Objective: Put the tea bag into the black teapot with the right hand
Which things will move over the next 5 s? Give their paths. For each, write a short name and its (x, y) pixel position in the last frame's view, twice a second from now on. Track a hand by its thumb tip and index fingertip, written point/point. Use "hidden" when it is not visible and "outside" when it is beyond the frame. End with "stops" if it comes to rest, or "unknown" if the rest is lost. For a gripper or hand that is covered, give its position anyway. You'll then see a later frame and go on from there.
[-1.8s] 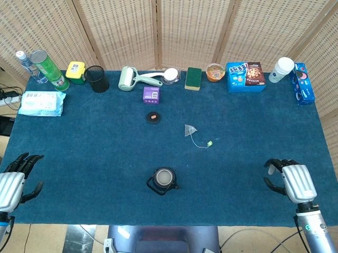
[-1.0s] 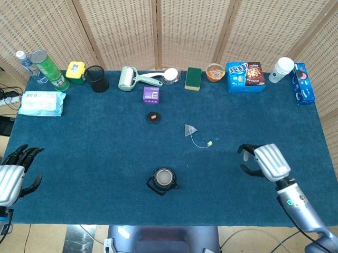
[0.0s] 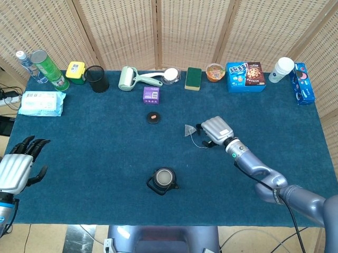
tea bag with string and tag: (192, 132) (192, 132) (192, 132) (192, 132) (192, 132) (192, 132) (192, 132) (192, 132) (194, 138) (187, 165) (186, 179)
left robot hand: (46, 166)/(50, 141) (48, 167)/(52, 141) (47, 167)/(51, 142) (48, 168)/(52, 142) (47, 168)/(51, 142) (45, 168)/(50, 142) (45, 168)/(49, 143) (45, 169)/(49, 144) (44, 172)/(48, 147) (43, 173)/(47, 148) (40, 173)/(43, 149)
right robot hand: (203, 142)/(199, 134) (208, 143)/(204, 137) (209, 144)/(208, 141) (211, 144)/(209, 142) (211, 144)/(210, 142) (210, 144)/(209, 142) (209, 144)/(207, 141) (207, 143)/(206, 140) (203, 146)/(203, 143) (199, 155)/(198, 152) (190, 165)/(190, 162)

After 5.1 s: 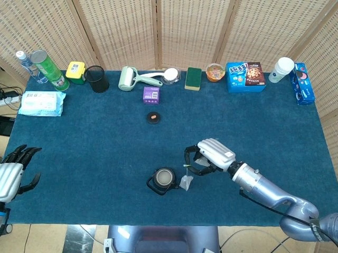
tea bag with string and tag: (186, 182) (180, 182) (176, 184) (173, 186) (173, 184) (166, 178) stops
left robot hand: (39, 173)/(42, 149) (36, 176)/(39, 150) (34, 177)/(36, 152) (32, 178)/(34, 153) (29, 179)/(31, 153) (28, 179)/(29, 153) (27, 179)/(28, 154) (27, 179)/(29, 154) (30, 179)/(32, 154) (34, 179)/(37, 153) (33, 179)/(36, 153)
right robot hand: (189, 167)/(188, 164) (183, 174)/(182, 171) (177, 178)/(176, 175) (172, 178)/(171, 174) (170, 173)/(168, 170) (167, 171)/(166, 168) (165, 175)/(164, 172) (170, 175)/(169, 172) (182, 173)/(181, 170) (193, 173)/(191, 168) (196, 174)/(185, 157)

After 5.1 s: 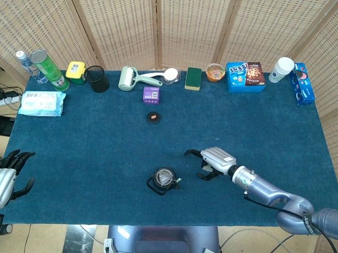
right robot hand: (197, 174)/(184, 154) (196, 177)/(180, 169) (189, 181)/(174, 174) (183, 180)/(167, 175) (176, 182)/(163, 177) (175, 182)/(163, 177) (175, 182)/(163, 177) (176, 181)/(163, 176) (176, 184)/(163, 178) stops

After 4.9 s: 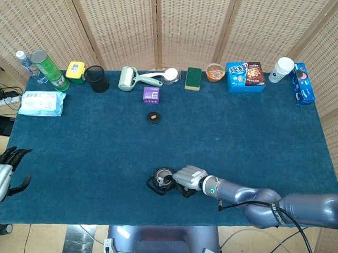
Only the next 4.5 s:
left robot hand: (31, 174)/(33, 150) (30, 176)/(32, 150) (28, 176)/(30, 150) (32, 177)/(34, 151) (35, 176)/(37, 151) (35, 172)/(35, 148) (32, 176)/(31, 152) (29, 183)/(27, 159) (29, 189)/(26, 165) (29, 190)/(26, 166)
right robot hand: (177, 186)/(164, 180) (177, 184)/(165, 180) (176, 184)/(165, 180) (178, 182)/(165, 176) (193, 168)/(176, 159) (207, 152)/(192, 140) (228, 149)/(218, 133) (251, 154)/(245, 135) (269, 166)/(265, 148) (274, 171)/(269, 153)

